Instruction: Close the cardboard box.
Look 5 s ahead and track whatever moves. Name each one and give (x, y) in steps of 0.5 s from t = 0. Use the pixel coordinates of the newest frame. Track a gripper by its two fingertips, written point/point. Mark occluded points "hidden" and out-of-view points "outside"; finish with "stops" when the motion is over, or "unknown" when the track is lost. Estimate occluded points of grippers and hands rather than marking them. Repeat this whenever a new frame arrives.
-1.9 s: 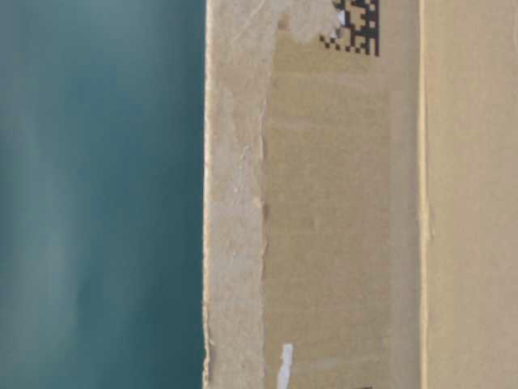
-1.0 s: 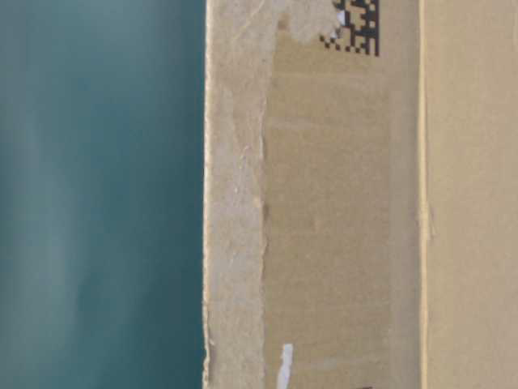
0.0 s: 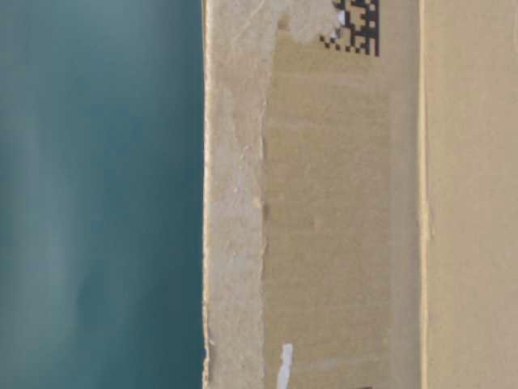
cardboard box: (380, 194) (380, 194) (380, 194) (380, 194) (380, 194) (380, 194) (380, 194) (380, 194) (380, 194) (385, 196) (396, 199)
left gripper: outside outside (293, 297)/(298, 300) (273, 236)/(278, 240) (298, 183)/(303, 187) (318, 166)/(323, 169) stops
right gripper: outside (265, 75)/(270, 71) (294, 98)/(299, 95) (301, 104)/(306, 100) (300, 103)/(305, 99) (296, 103)/(300, 100) (214, 93)/(222, 91) outside outside outside outside

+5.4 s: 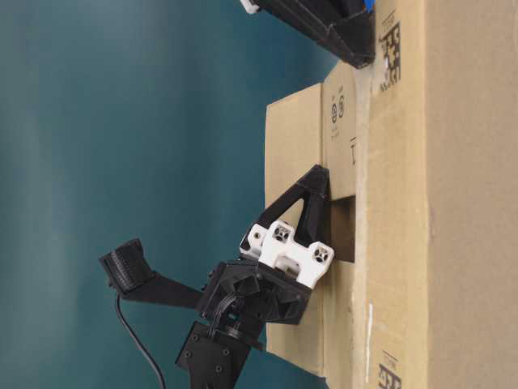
cardboard box: (405, 201) (400, 202) (397, 203) (397, 203) (397, 203) (390, 203) (386, 202) (403, 201) (415, 199) (422, 198) (422, 198)
left gripper: (321, 167)/(326, 170) (247, 164)/(253, 168) (193, 178)/(198, 182) (246, 227)/(248, 232) (268, 243)/(269, 250) (254, 252)/(256, 258) (245, 261)/(247, 267) (283, 271)/(285, 278) (319, 279)/(323, 285) (342, 284)/(346, 290) (327, 297)/(334, 304)
right gripper: (359, 66)/(371, 62) (359, 66)/(371, 62) (359, 66)/(371, 62) (359, 66)/(371, 62) (359, 66)/(371, 62) (359, 67)/(371, 62) (359, 68)/(370, 63) (356, 70)/(368, 65) (348, 76)/(360, 71) (343, 83)/(354, 78) (342, 87)/(353, 82)

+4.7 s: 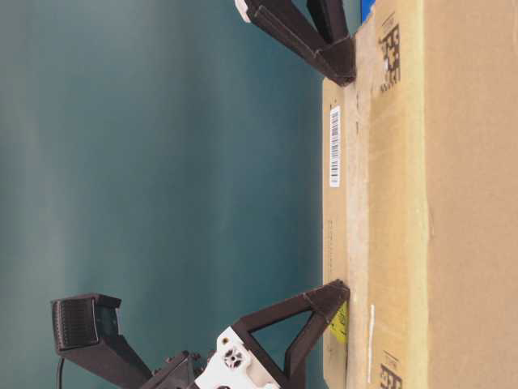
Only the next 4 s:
left gripper: (343, 284)/(347, 290) (313, 308)/(323, 315) (299, 331)/(312, 339) (339, 351)/(350, 357) (346, 354)/(357, 360) (347, 354)/(357, 360) (347, 354)/(358, 359) (348, 350)/(358, 356) (348, 345)/(359, 351)

